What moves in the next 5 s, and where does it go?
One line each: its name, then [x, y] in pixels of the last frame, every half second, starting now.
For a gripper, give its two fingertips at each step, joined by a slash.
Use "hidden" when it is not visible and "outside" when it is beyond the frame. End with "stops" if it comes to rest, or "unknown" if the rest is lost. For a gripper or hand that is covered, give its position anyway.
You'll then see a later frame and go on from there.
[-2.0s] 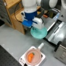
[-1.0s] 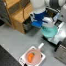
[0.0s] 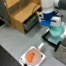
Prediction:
teal bowl: [57, 30] [58, 31] [60, 31] [61, 32] stops
gripper: [50, 28]/[51, 28] [52, 28]/[52, 28] [54, 29]/[54, 29] [54, 29]/[55, 29] [53, 28]/[56, 29] [51, 28]/[59, 29] [50, 26]/[58, 29] [48, 25]/[55, 28] [43, 25]/[50, 29] [39, 25]/[46, 30] [35, 28]/[42, 34]

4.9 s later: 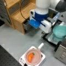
gripper: [36, 27]/[42, 33] [33, 31]/[39, 37] [31, 35]/[37, 42] [31, 38]/[38, 45] [31, 40]/[39, 46] [30, 44]/[38, 50] [29, 47]/[36, 53] [28, 49]/[35, 56] [29, 51]/[35, 58] [28, 52]/[35, 58] [28, 52]/[35, 58]

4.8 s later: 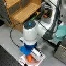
toy carrot: [31, 57] [31, 57] [31, 57] [30, 57] [31, 58] [31, 57] [31, 56] [31, 54] [30, 51] [29, 48] [29, 45]
gripper: [28, 52]/[34, 58] [29, 52]/[35, 59] [29, 53]/[35, 60] [29, 53]/[35, 59] [30, 54]/[33, 57] [30, 54]/[33, 57] [30, 53]/[33, 56] [31, 51]/[33, 54] [30, 48]/[32, 51] [29, 45]/[32, 48] [29, 41]/[31, 45]

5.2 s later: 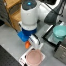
toy carrot: [29, 43] [28, 41] [29, 41] [30, 39] [31, 37] [31, 35] [34, 33] [40, 31] [46, 29] [52, 28] [56, 25]
gripper: [28, 40]/[31, 44] [29, 38]/[31, 42] [31, 38]/[31, 41] [33, 37]/[32, 41] [31, 34]/[28, 37] [32, 34]/[29, 37] [35, 32]/[31, 34] [42, 29]/[39, 31] [48, 28]/[44, 31] [54, 27]/[51, 29] [58, 25]/[55, 27]

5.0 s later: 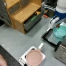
toy carrot: [56, 25] [59, 26] [61, 27] [62, 27] [62, 28] [59, 32] stops
gripper: [58, 25]/[55, 27] [60, 25]/[58, 27] [63, 26]/[60, 28] [63, 26]/[61, 28] [64, 27]/[61, 29] [64, 27]/[61, 30] [65, 26]/[60, 30] [64, 25]/[60, 31] [60, 24]/[58, 29] [55, 23]/[53, 28] [46, 23]/[48, 29]

